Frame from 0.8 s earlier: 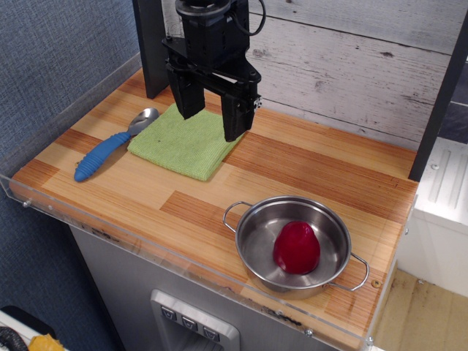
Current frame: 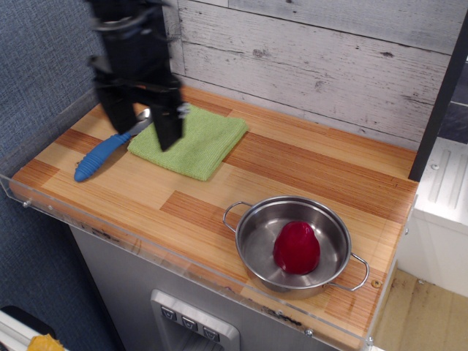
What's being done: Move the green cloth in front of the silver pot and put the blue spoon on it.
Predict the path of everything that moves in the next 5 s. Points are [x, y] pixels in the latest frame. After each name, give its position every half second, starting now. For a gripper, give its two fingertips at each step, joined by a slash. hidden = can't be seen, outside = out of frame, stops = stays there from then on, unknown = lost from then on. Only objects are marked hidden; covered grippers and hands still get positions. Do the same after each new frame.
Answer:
blue-handled spoon: [115, 145] [115, 145] [107, 144] [94, 141] [99, 139] [108, 100] [227, 90] [300, 120] [311, 149] [316, 161] [312, 162]
green cloth: [189, 140] [189, 140] [189, 140] [189, 140] [189, 140] [190, 140] [191, 139] [269, 136] [291, 141] [298, 144] [297, 146]
black robot gripper: [124, 130]/[168, 147] [79, 148]/[119, 164] [54, 160]/[91, 175] [61, 165]/[93, 178] [72, 165]/[92, 173] [83, 128]/[105, 136] [208, 121]/[226, 129] [284, 151]/[302, 161] [296, 183]/[314, 190] [301, 197]/[323, 203] [285, 185]/[327, 203]

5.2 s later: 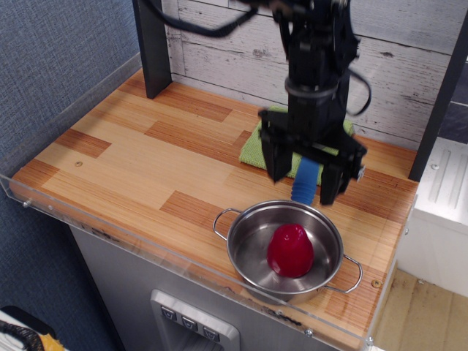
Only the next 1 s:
black robot gripper: [277, 179]/[328, 203] [247, 161]/[299, 187] [227, 151]/[279, 177]

